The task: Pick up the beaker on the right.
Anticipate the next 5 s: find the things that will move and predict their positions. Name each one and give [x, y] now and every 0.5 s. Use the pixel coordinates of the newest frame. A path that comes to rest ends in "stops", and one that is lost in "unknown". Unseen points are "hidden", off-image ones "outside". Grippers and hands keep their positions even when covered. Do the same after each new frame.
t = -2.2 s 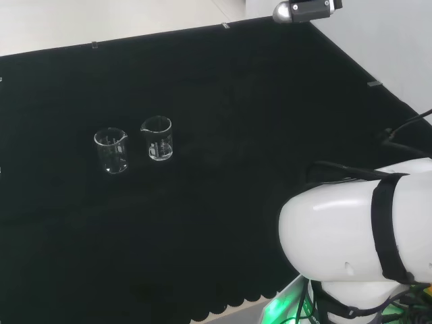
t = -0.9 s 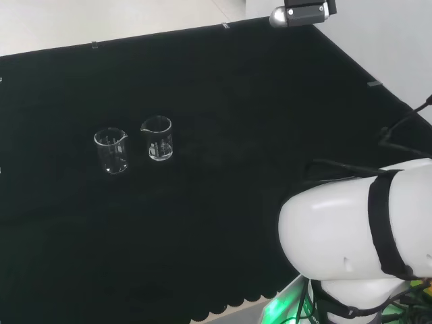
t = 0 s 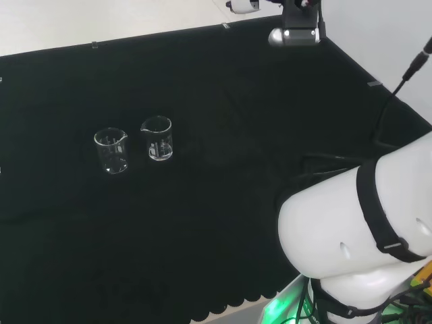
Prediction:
robot's hand: outside [235, 7] [217, 26] [207, 37] [191, 48] [197, 72] [197, 80] [194, 88] [187, 97] [180, 102] [174, 108]

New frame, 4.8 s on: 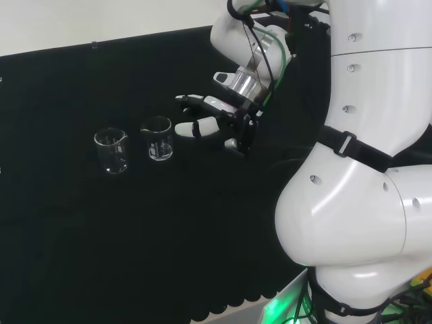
robot's hand: [176, 107] [178, 115] [180, 117] [182, 117] [179, 117] [172, 120] [160, 121] [152, 124] [150, 126] [147, 129] [141, 126]

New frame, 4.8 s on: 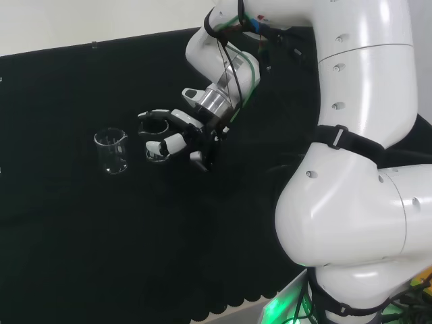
clear glass beaker: [155, 140] [154, 141] [158, 142] [165, 142] [168, 141] [170, 139] [171, 137] [169, 133] [167, 128] [165, 125] [163, 119]
robot's hand: [145, 129] [139, 128] [146, 132] [152, 131] [151, 134] [157, 132] [156, 130] [155, 123] [152, 122] [150, 119] [148, 111]

